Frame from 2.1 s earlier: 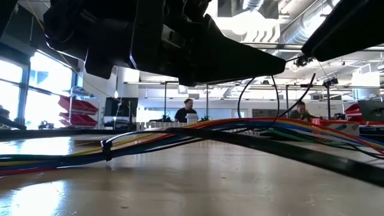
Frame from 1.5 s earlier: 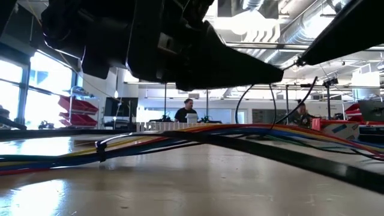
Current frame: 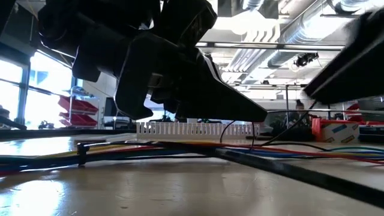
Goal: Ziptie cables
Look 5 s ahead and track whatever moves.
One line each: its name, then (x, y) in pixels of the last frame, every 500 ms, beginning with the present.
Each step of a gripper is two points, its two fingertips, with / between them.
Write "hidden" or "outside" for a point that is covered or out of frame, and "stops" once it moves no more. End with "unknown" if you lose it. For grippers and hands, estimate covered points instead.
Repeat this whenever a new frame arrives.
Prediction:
black zip tie: (264, 123) (264, 125) (264, 127) (264, 132) (264, 135) (263, 135) (257, 133) (256, 122) (263, 110) (259, 120) (258, 128)
black zip tie: (229, 156) (228, 154) (227, 153) (227, 165) (225, 165) (222, 157) (222, 154) (227, 153) (238, 146) (264, 154) (266, 153)
robot's left gripper: (266, 114)/(266, 115) (266, 114)/(266, 114) (263, 121)/(263, 121) (256, 133)/(256, 133) (254, 133)/(254, 133) (254, 132)/(254, 133) (254, 127)/(253, 136) (256, 131)/(256, 134) (257, 125)/(258, 125) (265, 121)/(266, 121) (262, 132)/(262, 132)
robot's right gripper: (311, 100)/(304, 95) (278, 118)/(277, 116) (338, 129)/(338, 129) outside outside/(369, 16) (272, 153)/(270, 137) (299, 136)/(299, 136) (296, 123)/(296, 123) (341, 88)/(341, 88) (358, 86)/(358, 86) (322, 49)/(309, 54)

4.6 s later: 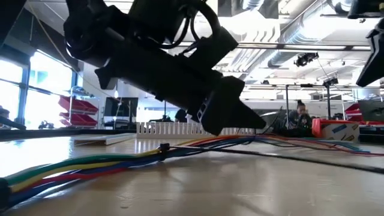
black zip tie: (258, 123) (258, 129) (258, 134) (259, 135) (259, 136) (260, 137) (263, 140) stops
black zip tie: (270, 156) (266, 152) (263, 149) (262, 149) (262, 151) stops
robot's left gripper: (263, 124)/(263, 125) (263, 132)/(263, 132) (266, 134)/(266, 134) (262, 136)/(264, 139) (263, 128)/(266, 132) (261, 133)/(261, 133) (254, 137)/(254, 137) (259, 140)/(259, 140) (260, 138)/(260, 138) (261, 134)/(261, 134) (262, 132)/(262, 132)
robot's right gripper: (360, 86)/(359, 85) (306, 71)/(294, 73) (275, 134)/(271, 128) (273, 134)/(273, 134) (274, 135)/(274, 135) (280, 134)/(280, 134) (361, 152)/(361, 152) (362, 108)/(338, 101) (286, 137)/(279, 130) (271, 145)/(268, 138) (268, 148)/(266, 145)

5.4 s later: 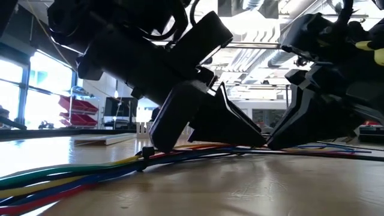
multicolored cable bundle: (185, 154) (185, 154) (182, 156) (179, 158) (176, 159) (175, 159) stops
black zip tie: (267, 146) (267, 144) (279, 143) (287, 147) (292, 150) (294, 152) (294, 152) (294, 151) (294, 149) (294, 151) (294, 153)
black zip tie: (261, 152) (261, 152) (266, 146) (267, 144) (266, 148) (265, 150) stops
robot's left gripper: (261, 134)/(265, 142) (264, 136)/(266, 138) (257, 137)/(257, 137) (252, 143)/(252, 143) (252, 145)/(252, 145) (253, 145)/(253, 145) (254, 145)/(254, 145) (252, 146)/(252, 146) (247, 151)/(247, 151) (250, 149)/(250, 149) (250, 149)/(250, 149)
robot's right gripper: (267, 146)/(267, 146) (266, 145)/(266, 145) (312, 159)/(312, 159) outside (370, 109)/(343, 105) (272, 145)/(266, 139) (262, 155)/(259, 150) (266, 156)/(266, 156) (339, 165)/(339, 165) (265, 156)/(260, 147) (255, 153)/(254, 152)

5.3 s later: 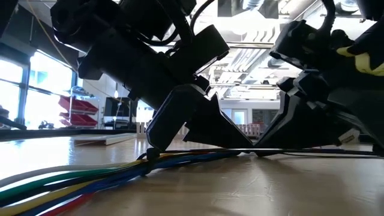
multicolored cable bundle: (173, 160) (173, 160) (173, 160) (173, 160) (173, 160) (173, 160) (173, 160) (174, 161) (179, 166) stops
black zip tie: (294, 154) (294, 153) (294, 152) (294, 152) (294, 151) (294, 151) (294, 152) (297, 152) (306, 150) (308, 146) (312, 145)
black zip tie: (263, 151) (263, 149) (262, 146) (262, 151) (263, 155) (262, 156) (262, 155) (266, 156) (276, 161) stops
robot's left gripper: (250, 149)/(250, 149) (248, 150)/(248, 150) (250, 146)/(253, 153) (245, 111)/(247, 118) (244, 140)/(244, 145) (245, 146)/(245, 148) (245, 147)/(245, 147) (245, 147)/(245, 147) (245, 145)/(245, 146) (214, 101)/(215, 100) (119, 97)/(120, 78)
robot's right gripper: (258, 155)/(258, 155) (296, 166)/(296, 166) (279, 161)/(278, 154) (268, 159)/(266, 152) (251, 156)/(250, 150) (250, 154)/(250, 151) (249, 152)/(249, 148) (257, 155)/(257, 155) (300, 165)/(300, 165) (309, 120)/(295, 115) (274, 96)/(263, 92)

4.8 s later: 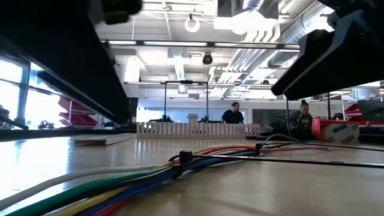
multicolored cable bundle: (179, 167) (178, 167) (179, 160) (199, 146) (203, 146) stops
black zip tie: (312, 145) (309, 144) (301, 143) (316, 142) (318, 146) stops
black zip tie: (278, 161) (277, 160) (274, 157) (276, 152) stops
white slotted wire duct: (198, 130) (198, 130) (198, 130) (198, 130) (198, 130) (196, 130) (187, 131) (177, 131) (162, 132) stops
flat white duct cover: (105, 140) hidden (105, 140) (105, 140) (105, 140) (103, 140) (95, 140) (86, 141) (80, 142) stops
robot's left gripper: (132, 114)/(130, 106) (134, 163)/(139, 150) (123, 145)/(125, 147) (125, 103)/(127, 104) (157, 108)/(160, 108) (159, 139)/(160, 139) (154, 143)/(154, 143) (126, 144)/(126, 144) (119, 88)/(121, 81) (63, 134)/(64, 132) (51, 113)/(51, 112)
robot's right gripper: (287, 97)/(275, 93) (252, 151)/(232, 138) (219, 160)/(219, 159) (240, 157)/(240, 157) (219, 134)/(211, 126) (206, 120)/(202, 114) (242, 57)/(234, 58) (316, 71)/(299, 72) (305, 126)/(288, 124) (314, 161)/(292, 154) (308, 159)/(287, 152)

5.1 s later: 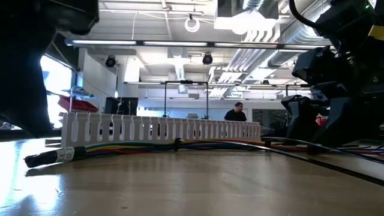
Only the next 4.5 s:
multicolored cable bundle: (203, 146) (203, 146) (193, 132) (182, 106) (179, 83) (183, 106) (182, 119) (180, 131) stops
black zip tie: (318, 146) (318, 146) (315, 139) (311, 129) (305, 124) (304, 130) (295, 124) (274, 105) (279, 102) (279, 102)
black zip tie: (278, 152) (278, 152) (270, 151) (264, 140) (270, 115) (264, 129) (249, 118) (214, 93) (219, 97) (219, 97)
robot's left gripper: (46, 129)/(47, 129) (53, 172)/(64, 172) (34, 111)/(34, 111) (18, 31)/(18, 31) (40, 73)/(40, 73) (66, 123)/(66, 123) (38, 146)/(38, 150) (61, 90)/(62, 91) (124, 76)/(131, 75) (150, 76)/(157, 76)
robot's right gripper: (309, 159)/(287, 152) (309, 160)/(288, 153) (315, 167)/(306, 164) (254, 107)/(254, 107) (227, 92)/(227, 92) (231, 100)/(231, 100) (234, 117)/(234, 117) (231, 124)/(225, 119) (239, 93)/(233, 89) (270, 113)/(267, 113)

